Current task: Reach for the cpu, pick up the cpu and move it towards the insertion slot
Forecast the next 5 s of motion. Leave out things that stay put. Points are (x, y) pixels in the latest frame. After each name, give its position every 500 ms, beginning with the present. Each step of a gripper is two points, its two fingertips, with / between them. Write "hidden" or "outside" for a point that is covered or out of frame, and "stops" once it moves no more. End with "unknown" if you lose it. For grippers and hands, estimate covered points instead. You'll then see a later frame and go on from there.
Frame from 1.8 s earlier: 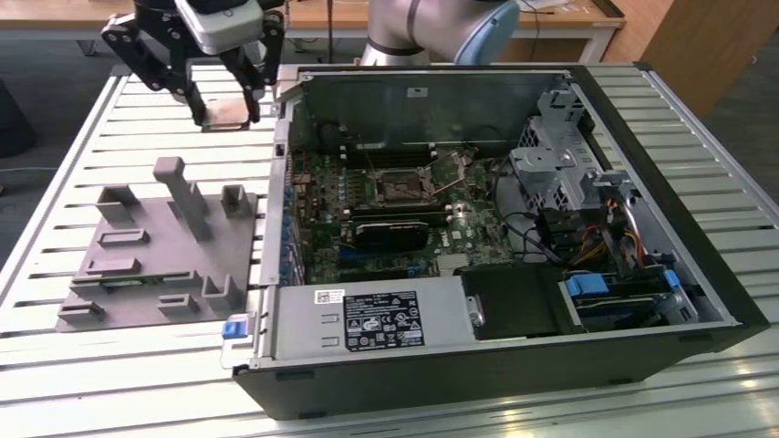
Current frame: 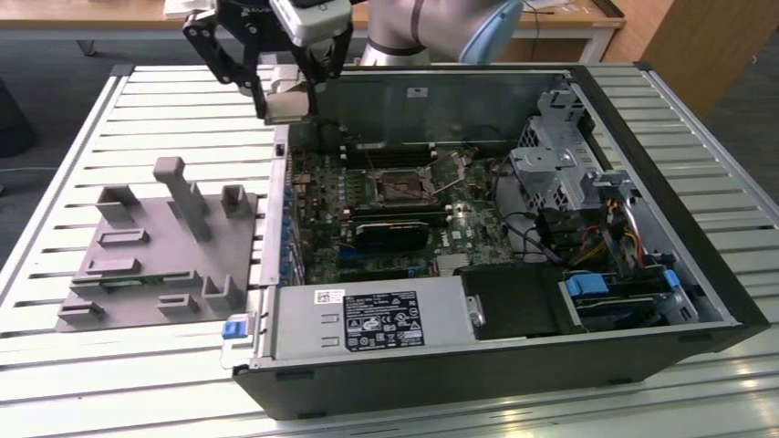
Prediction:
silver square CPU: (287, 107) (298, 104) (308, 102) (319, 100) (328, 98) (337, 96) (346, 94) (355, 93) (363, 92) (373, 90) (383, 89)
robot gripper: (262, 116)/(313, 112) (272, 114)/(323, 110) (282, 112)/(333, 108) (294, 109)/(344, 105) (304, 106)/(353, 103) (312, 104)/(361, 101) (323, 103)/(371, 100) (332, 101)/(380, 99) (340, 100)/(389, 97) (350, 99)/(398, 96) (360, 97)/(408, 96)

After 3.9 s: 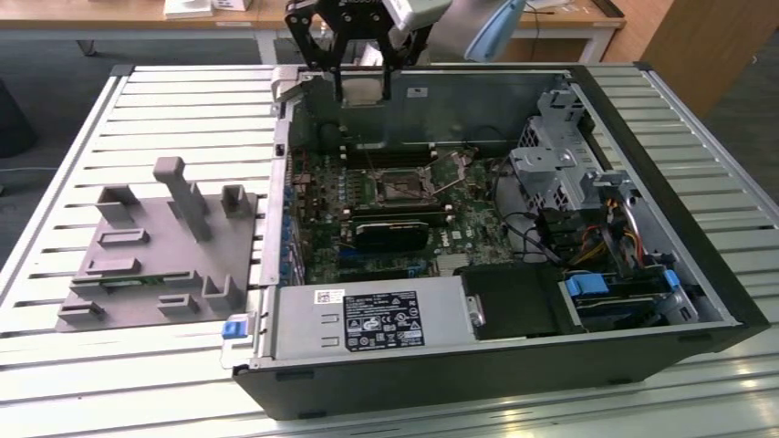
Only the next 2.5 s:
silver square CPU: (362, 92) (371, 91) (381, 89) (392, 88) (402, 87) (410, 86)
robot gripper: (338, 100)/(387, 97) (348, 99)/(396, 96) (358, 98)/(406, 96) (369, 96)/(416, 95) (380, 95)/(426, 94) (388, 95)/(433, 94)

